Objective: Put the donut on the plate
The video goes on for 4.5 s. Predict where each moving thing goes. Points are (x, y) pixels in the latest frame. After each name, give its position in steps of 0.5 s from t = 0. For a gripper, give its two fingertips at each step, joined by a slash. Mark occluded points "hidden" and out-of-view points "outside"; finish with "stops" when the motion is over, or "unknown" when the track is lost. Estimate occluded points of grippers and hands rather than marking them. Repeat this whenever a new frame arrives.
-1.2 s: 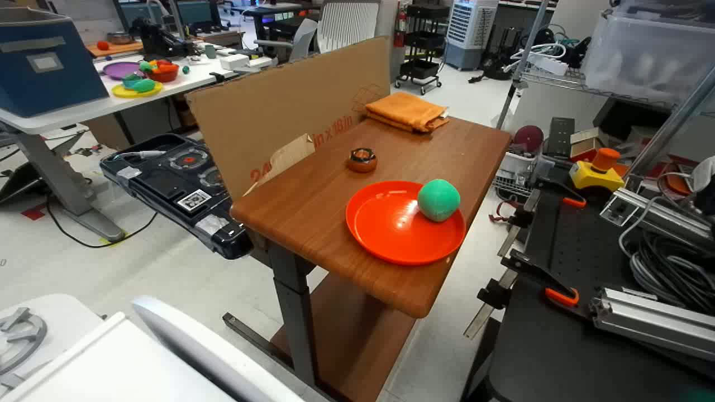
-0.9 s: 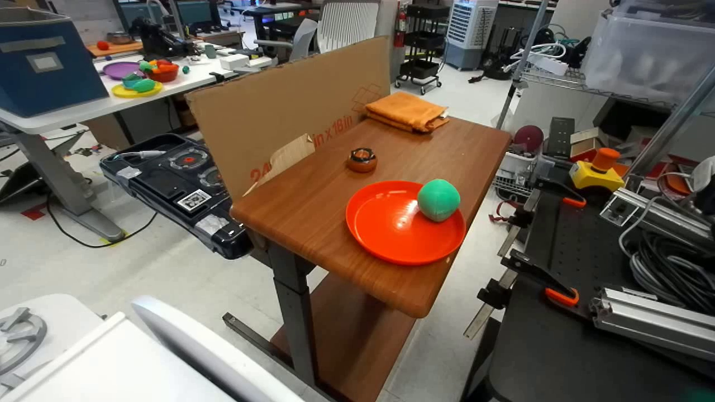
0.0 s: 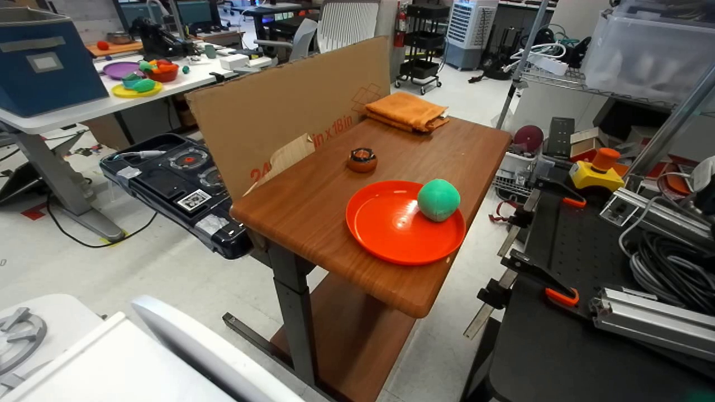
brown toy donut: (362, 160) (362, 160) (362, 160) (362, 160) (362, 160) (361, 162) (356, 171) (351, 181) (385, 214) (398, 222)
gripper: outside (455, 6)/(431, 0) (413, 79)/(387, 93) (383, 112)/(357, 129) (376, 133)/(350, 152) (374, 148)/(353, 167) (365, 155)/(347, 170) (352, 167)/(333, 186) (393, 204)/(382, 228) (409, 202)/(400, 237)

